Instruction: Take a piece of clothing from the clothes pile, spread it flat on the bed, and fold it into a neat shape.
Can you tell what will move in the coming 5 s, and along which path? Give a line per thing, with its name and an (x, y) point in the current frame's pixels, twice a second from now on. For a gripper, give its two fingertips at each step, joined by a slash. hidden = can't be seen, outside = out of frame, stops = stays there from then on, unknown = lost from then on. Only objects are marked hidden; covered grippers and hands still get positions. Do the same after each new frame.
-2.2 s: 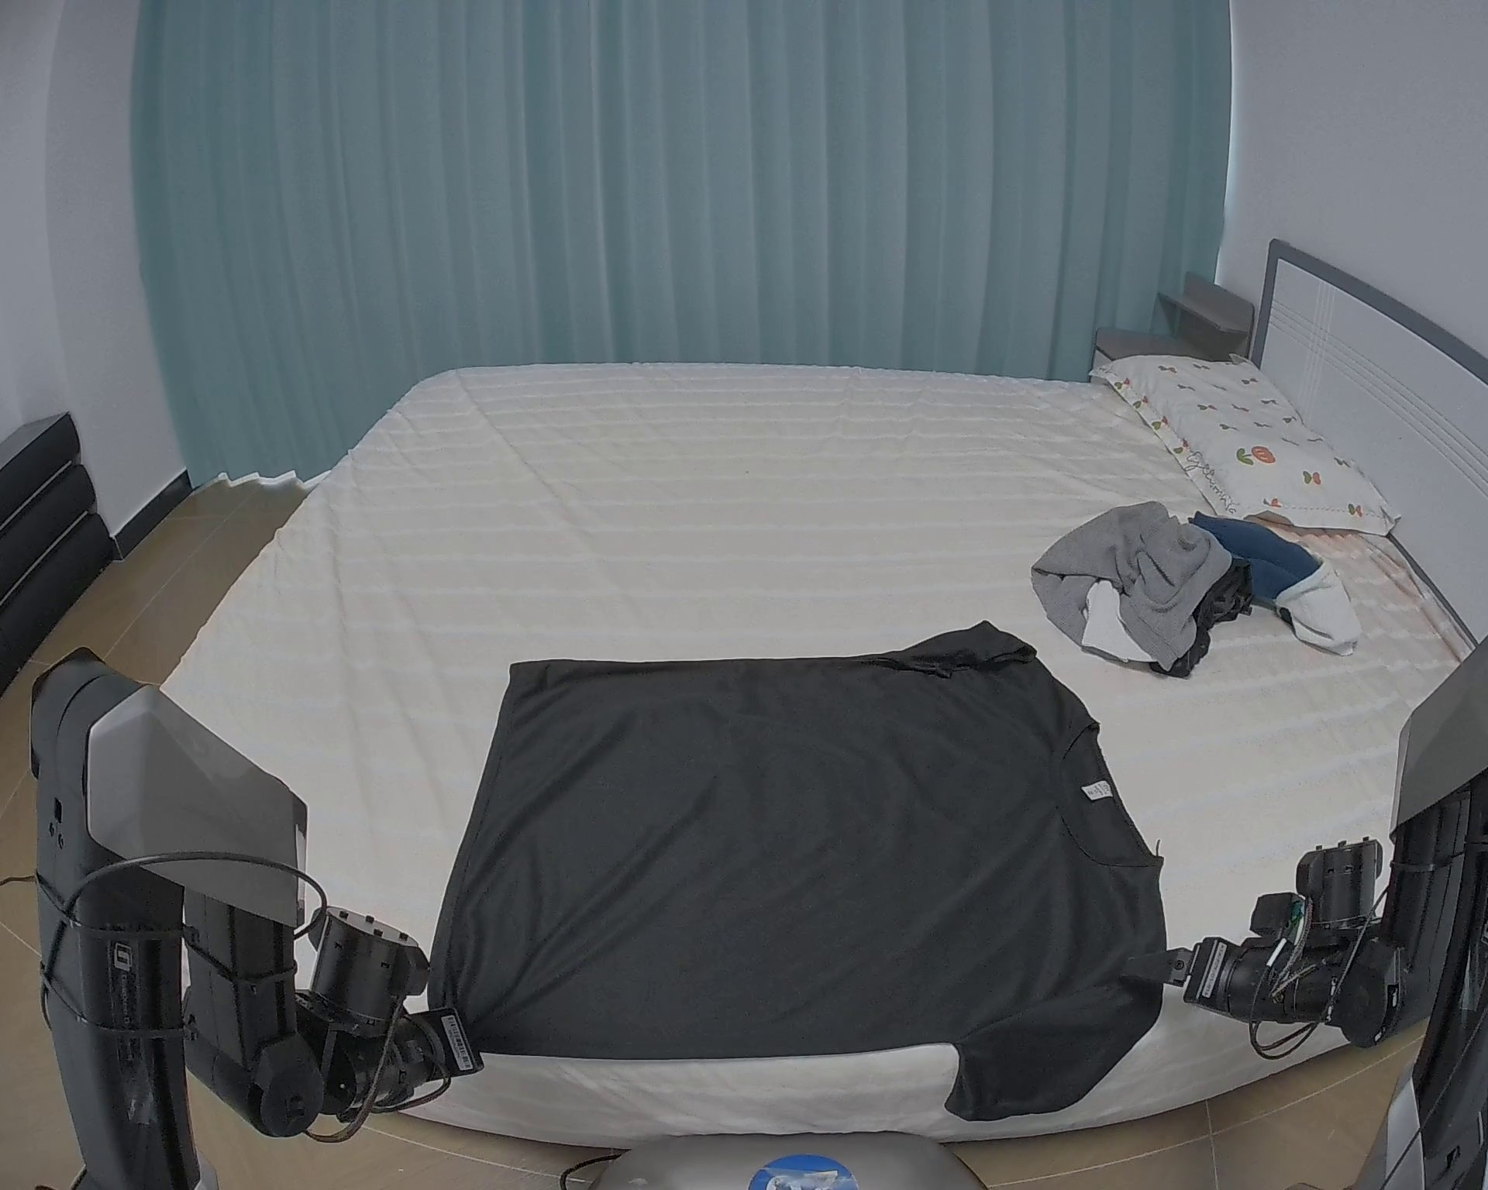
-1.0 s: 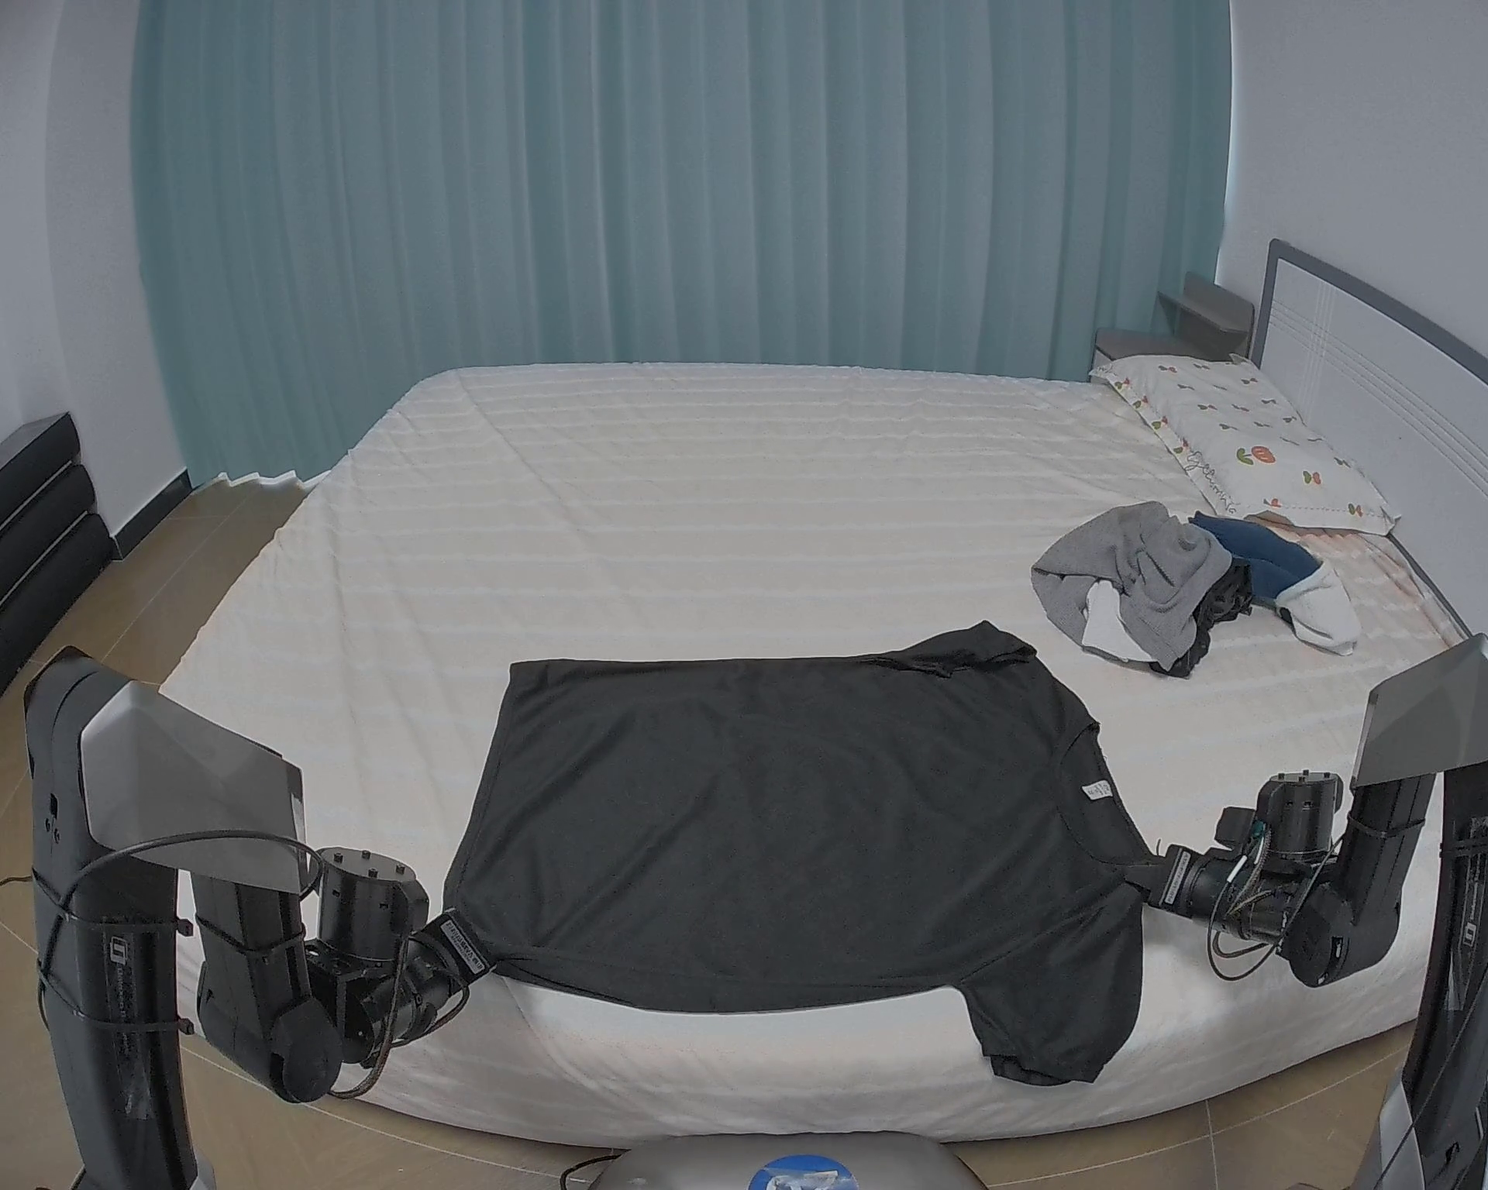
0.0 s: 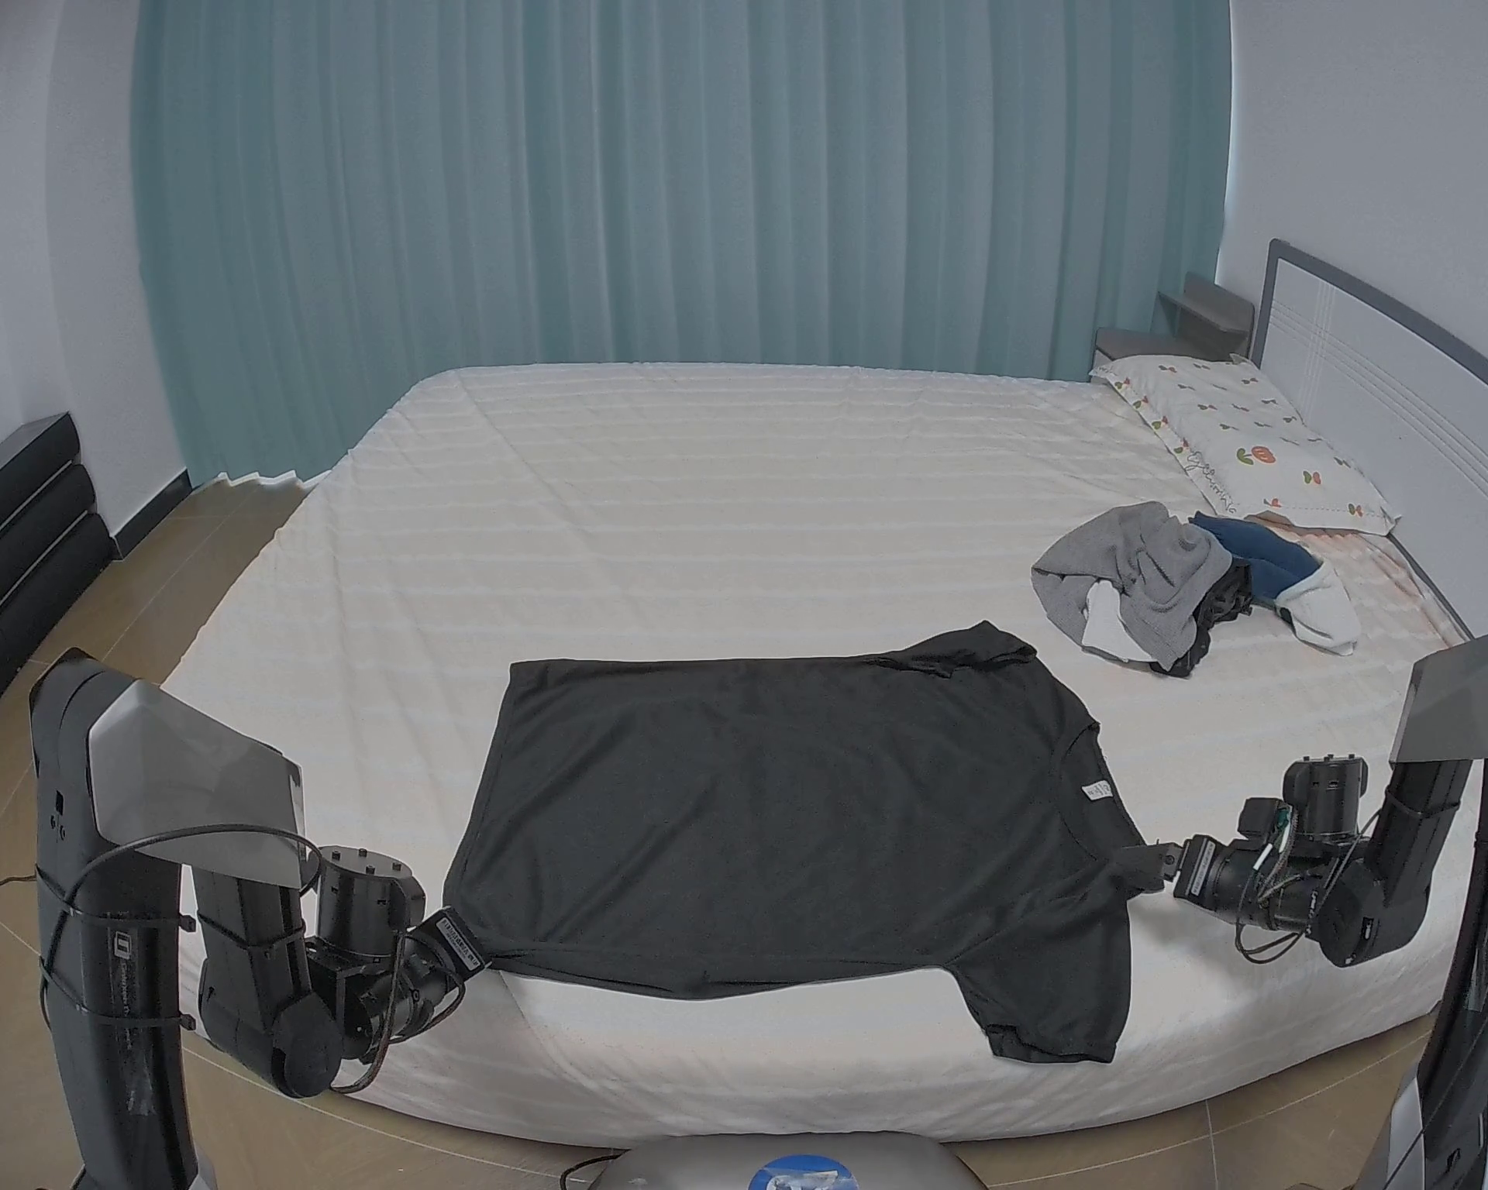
black T-shirt: (814, 830) (814, 830) (814, 830) (814, 830) (812, 839) (809, 854) (810, 869) (811, 881) (804, 905) (802, 902) (798, 862)
robot's left gripper: (459, 943)/(464, 939) (459, 944)/(465, 941) (459, 945)/(464, 942) (457, 948)/(462, 945) (441, 967)/(447, 965) (415, 983)/(422, 982) (427, 1039)/(434, 1039) (436, 1058)/(443, 1057) (414, 1104)/(422, 1105) (430, 1072)/(437, 1072) (407, 938)/(413, 935)
robot's right gripper: (1125, 853)/(1183, 882) (1104, 932)/(1164, 948) (1070, 950)/(1134, 964) (1116, 962)/(1122, 964) (1145, 974)/(1149, 975) (1161, 1010)/(1164, 1010) (1185, 1021)/(1188, 1021) (1196, 1044)/(1200, 1043) (1205, 1067)/(1209, 1067) (1211, 1042)/(1214, 1041) (1212, 924)/(1215, 925)

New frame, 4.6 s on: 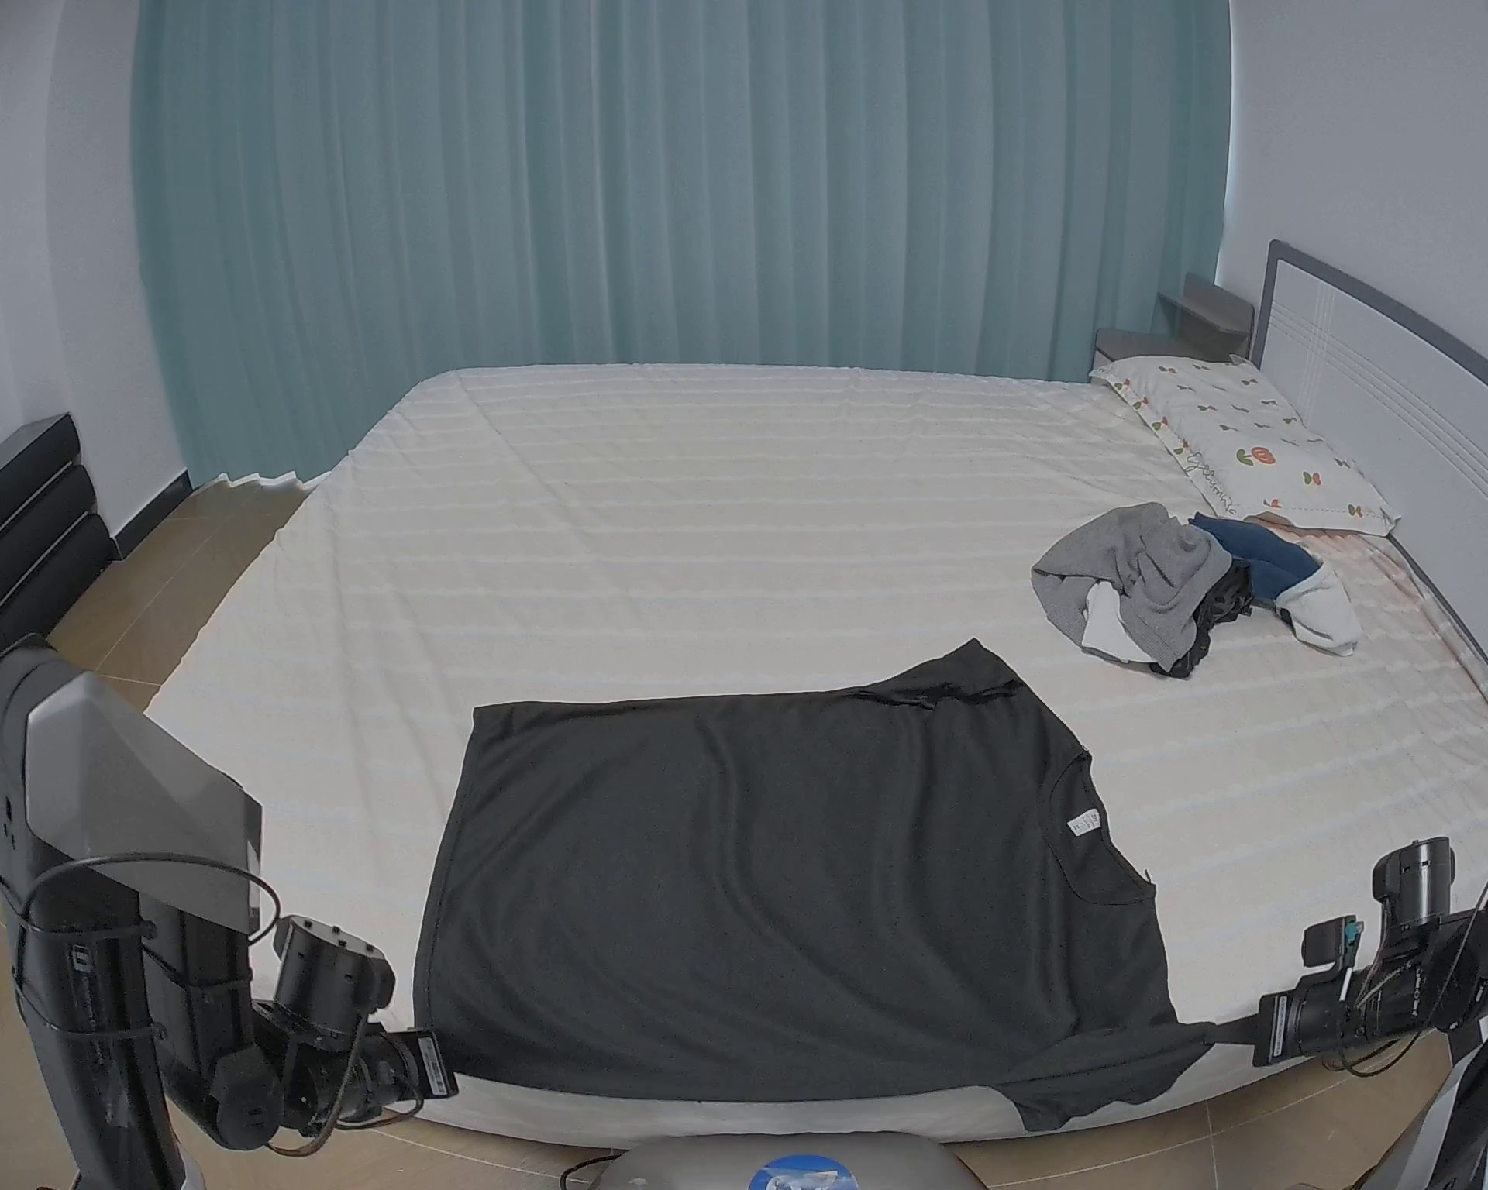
black T-shirt: (802, 897) (797, 853) (797, 848) stops
robot's left gripper: (421, 1046)/(428, 1045) (406, 926)/(412, 923) (405, 922)/(411, 919) (433, 885)/(438, 881) (446, 874)/(451, 870) (452, 865)/(456, 861) (445, 876)/(464, 859) (398, 894)/(458, 827) (393, 888)/(439, 811) (399, 912)/(445, 834) (401, 917)/(448, 840)
robot's right gripper: (1212, 1019)/(1215, 1019) (1213, 915)/(1216, 916) (1216, 903)/(1219, 904) (1185, 873)/(1189, 874) (1153, 838)/(1157, 839) (1137, 841)/(1141, 842) (1116, 838)/(1132, 843) (1102, 801)/(1162, 836) (1089, 840)/(1141, 912) (1055, 876)/(1110, 951) (1021, 871)/(1078, 946)

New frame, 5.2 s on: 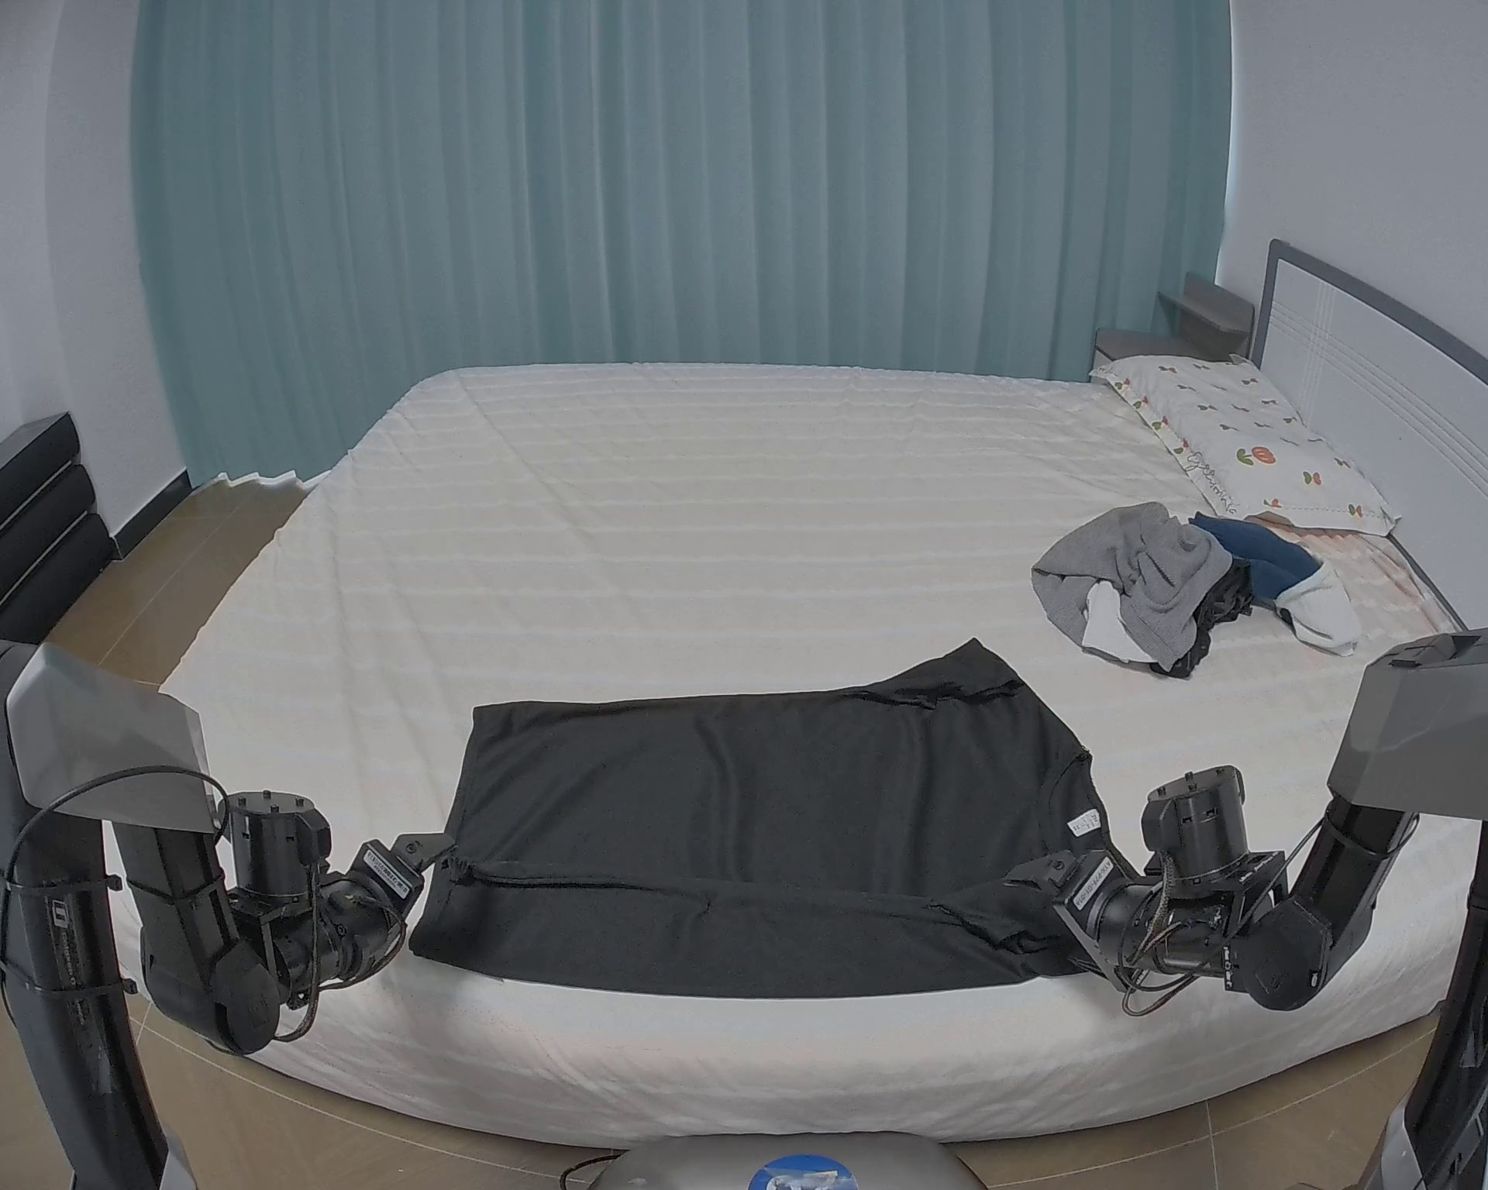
robot's left gripper: (403, 919)/(449, 842) (403, 920)/(450, 843) (405, 920)/(452, 844) (405, 922)/(453, 846) (406, 923)/(455, 847) (405, 927)/(460, 857) (406, 930)/(462, 861) (408, 934)/(465, 865) (409, 935)/(466, 867) (412, 938)/(474, 875) (406, 929)/(467, 862)
robot's right gripper: (1016, 864)/(1073, 940) (1012, 859)/(1068, 934) (1017, 880)/(1070, 947) (1052, 909)/(1055, 912) (1047, 917)/(1071, 943) (1051, 851)/(1113, 921) (1062, 829)/(1121, 898) (1044, 875)/(1107, 933) (1020, 826)/(1085, 885) (991, 887)/(1061, 939) (1023, 840)/(1089, 899)

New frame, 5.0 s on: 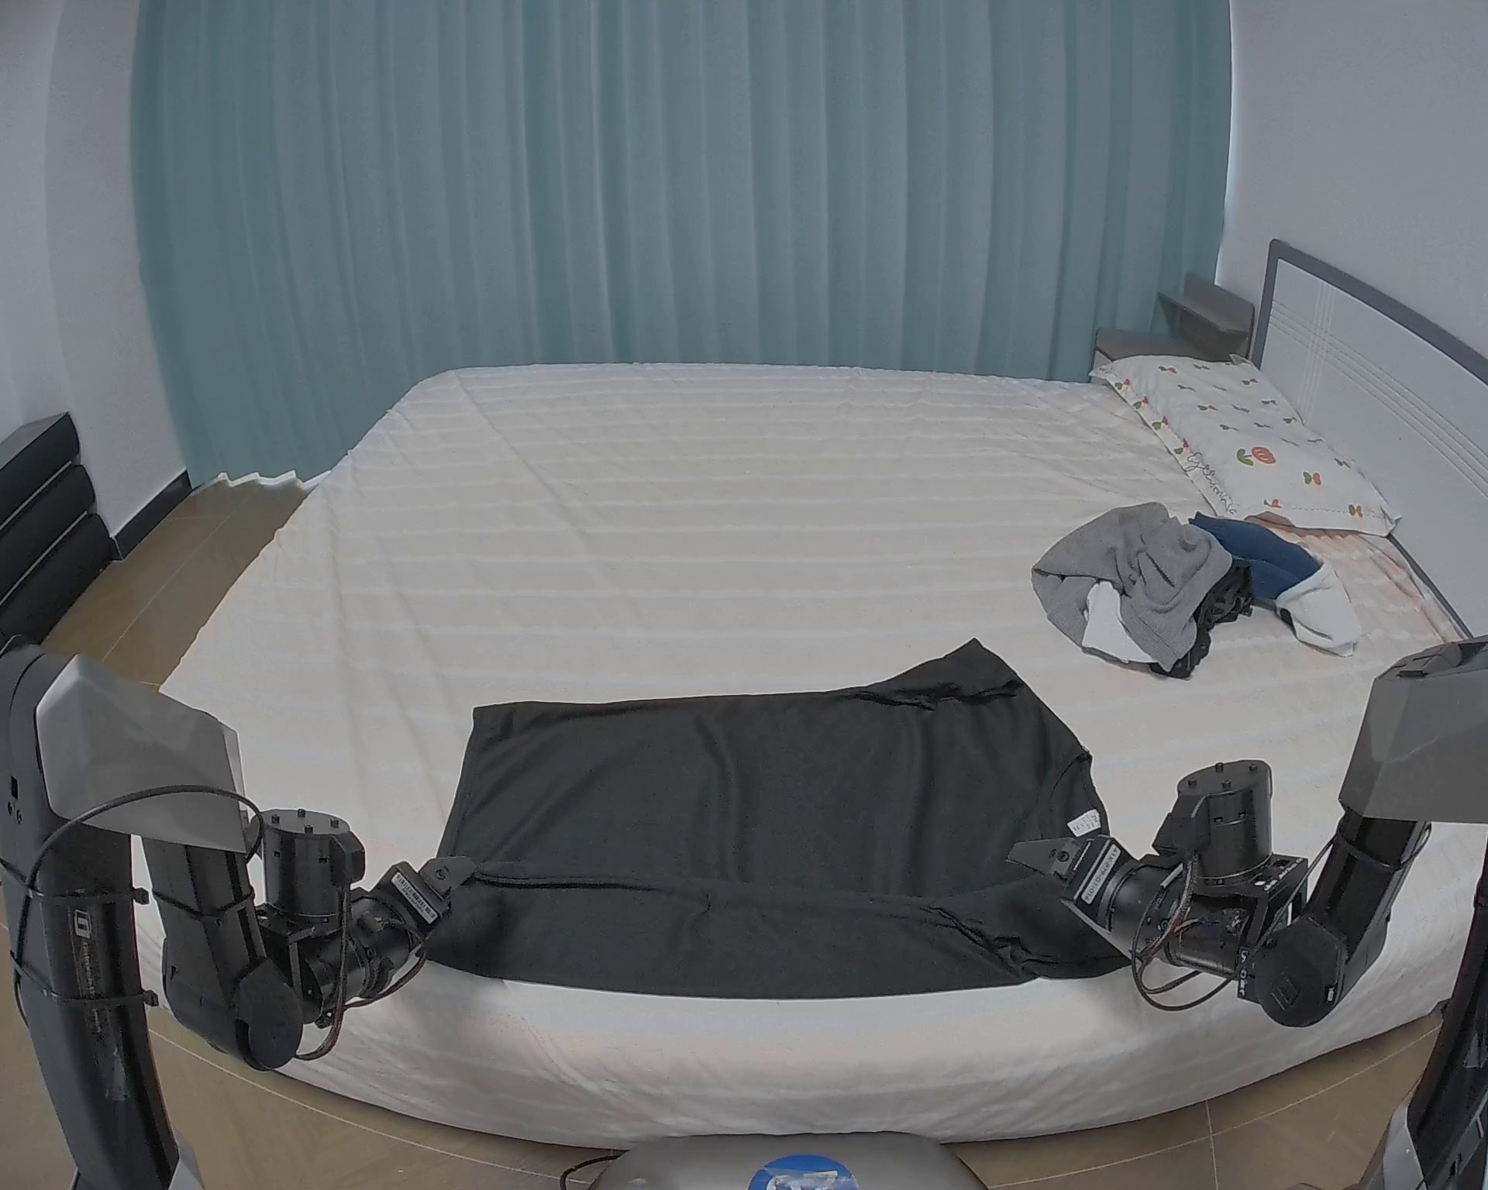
black T-shirt: (788, 841) (788, 859) (788, 874) (788, 874) (788, 874) (785, 874) (770, 877) (758, 885) (756, 911) stops
robot's left gripper: (406, 929)/(467, 862) (408, 897)/(467, 825) (489, 941)/(559, 877) (464, 903)/(529, 838) (414, 871)/(467, 796) (384, 866)/(433, 788) (405, 879)/(458, 801) (405, 869)/(455, 789) (375, 852)/(431, 776) (390, 782)/(457, 719) (401, 750)/(471, 705)
robot's right gripper: (1023, 840)/(1089, 899) (1039, 836)/(1103, 896) (1037, 843)/(1101, 903) (1035, 849)/(1100, 908) (1032, 856)/(1097, 915) (1041, 845)/(1104, 904) (1045, 845)/(1108, 904) (1044, 845)/(1107, 905) (1045, 846)/(1107, 906) (1045, 850)/(1109, 909) (1048, 858)/(1112, 916)

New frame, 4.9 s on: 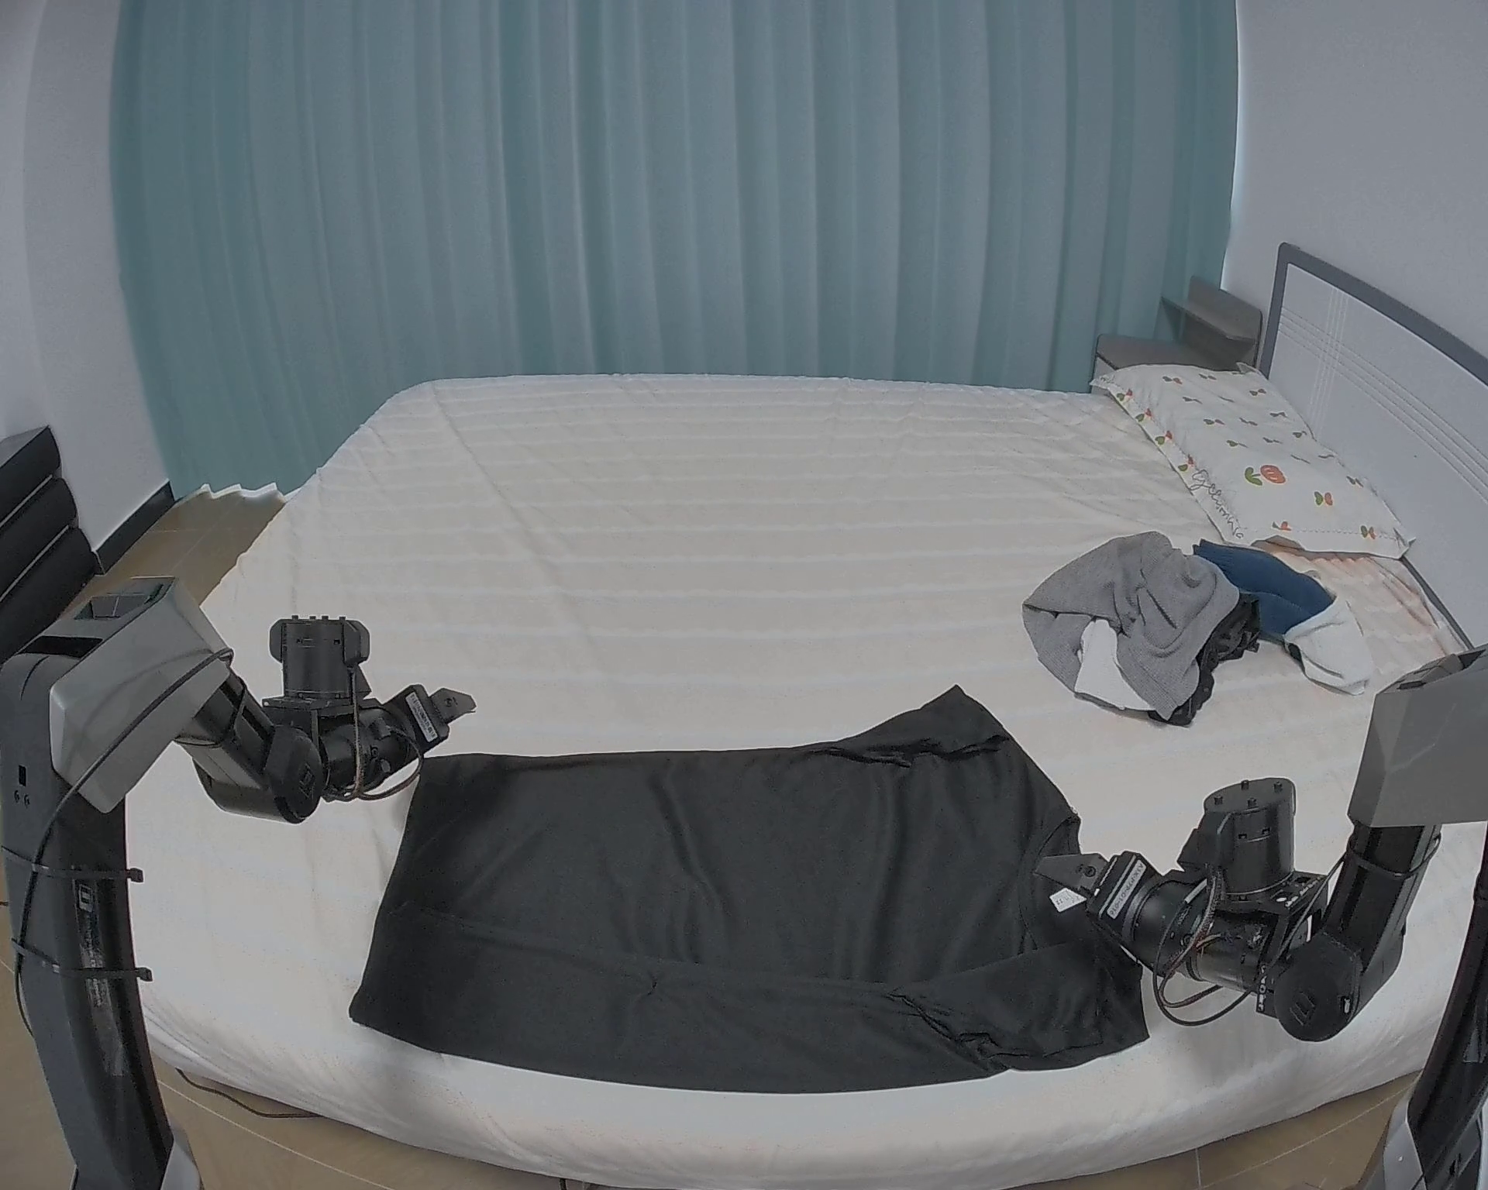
robot's left gripper: (399, 750)/(470, 703) (413, 772)/(481, 729) (423, 775)/(490, 732) (445, 766)/(449, 763) stops
robot's right gripper: (1047, 857)/(1111, 915) (1047, 860)/(1111, 918) (1049, 841)/(1111, 901) (1046, 784)/(1110, 844) (963, 729)/(1033, 786) (903, 718)/(973, 773) (874, 664)/(937, 721) (898, 558)/(950, 615) (925, 621)/(983, 677) (962, 660)/(1027, 705) (954, 681)/(1018, 717)

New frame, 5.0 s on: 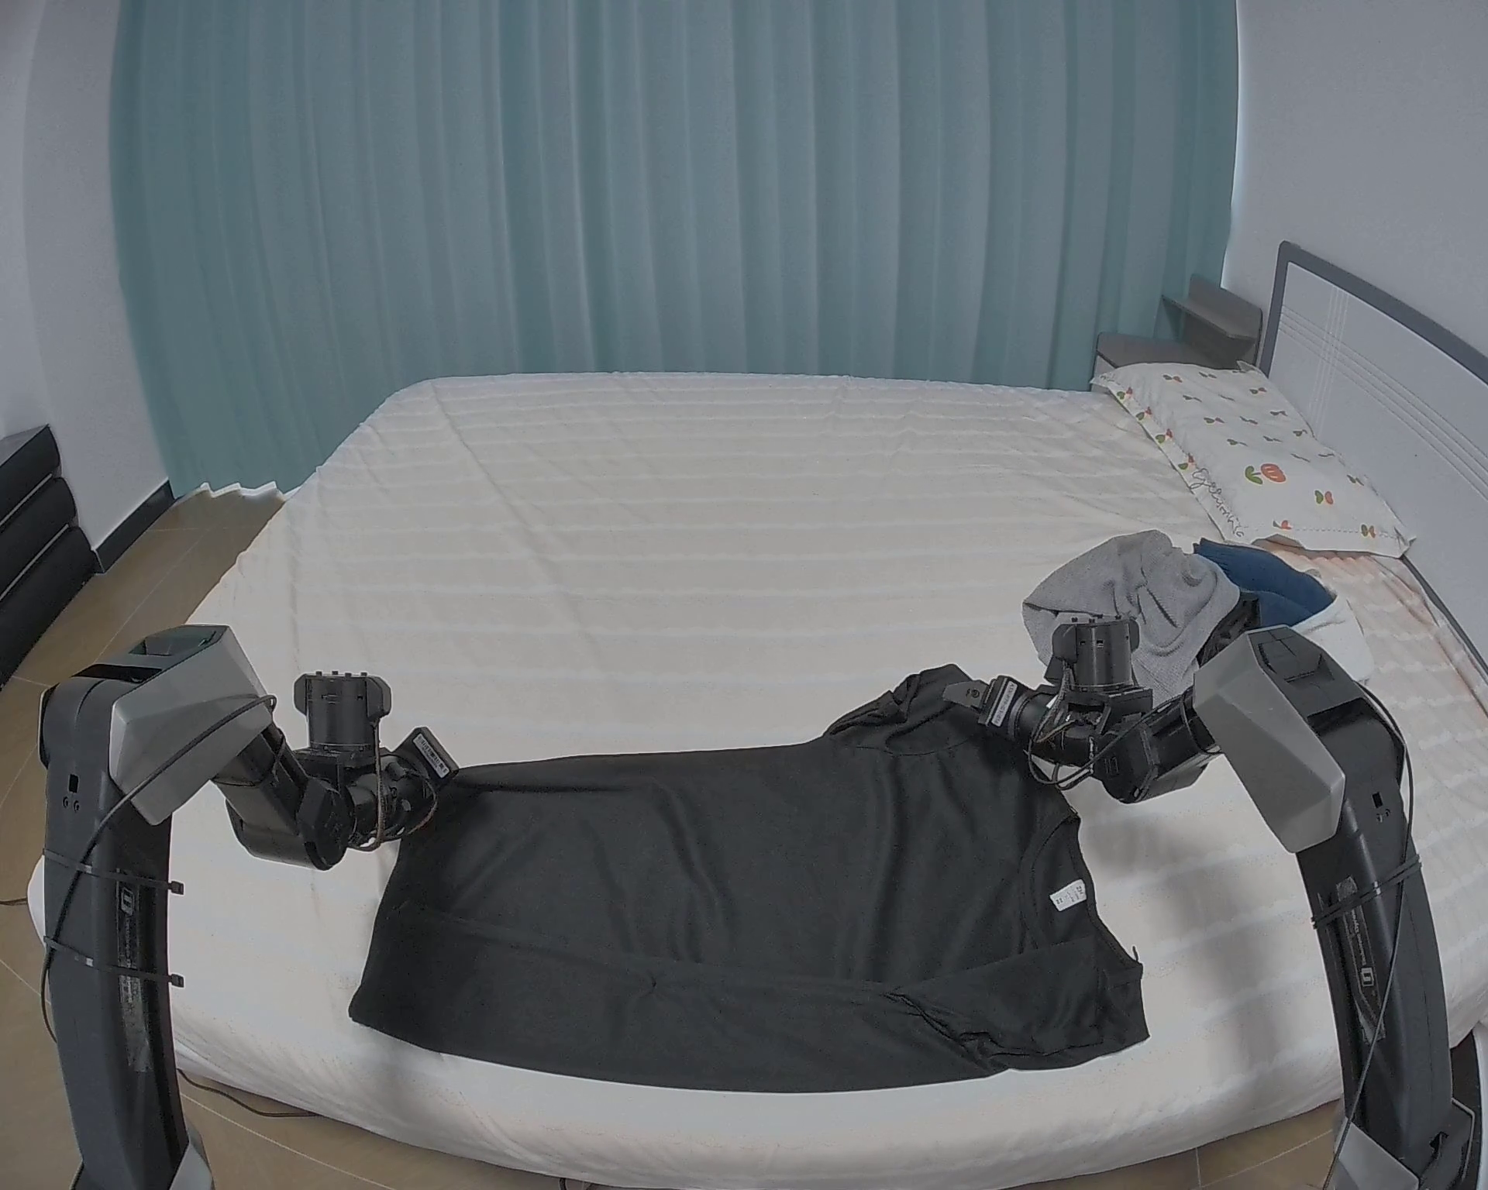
black T-shirt: (758, 909) (758, 909) (756, 903) (753, 894) (751, 887) (749, 887) (751, 895) (753, 934) (753, 953) stops
robot's left gripper: (438, 773)/(442, 769) (437, 771)/(440, 768) (432, 764)/(436, 761) (414, 731)/(418, 727) (411, 728)/(414, 725) (405, 721)/(409, 717) (397, 735)/(401, 732) (382, 792)/(387, 790) (383, 889)/(388, 888) (343, 910)/(425, 896) (308, 860)/(381, 816)
robot's right gripper: (954, 681)/(1018, 717) (969, 693)/(988, 705) (991, 684)/(994, 686) (1027, 661)/(1030, 664) (1053, 657)/(1055, 660) (1061, 669)/(1064, 673) (1068, 684)/(1071, 687) (1092, 779)/(1095, 781) (1081, 897)/(1085, 898) (1052, 872)/(1116, 902) (1049, 830)/(1112, 876)

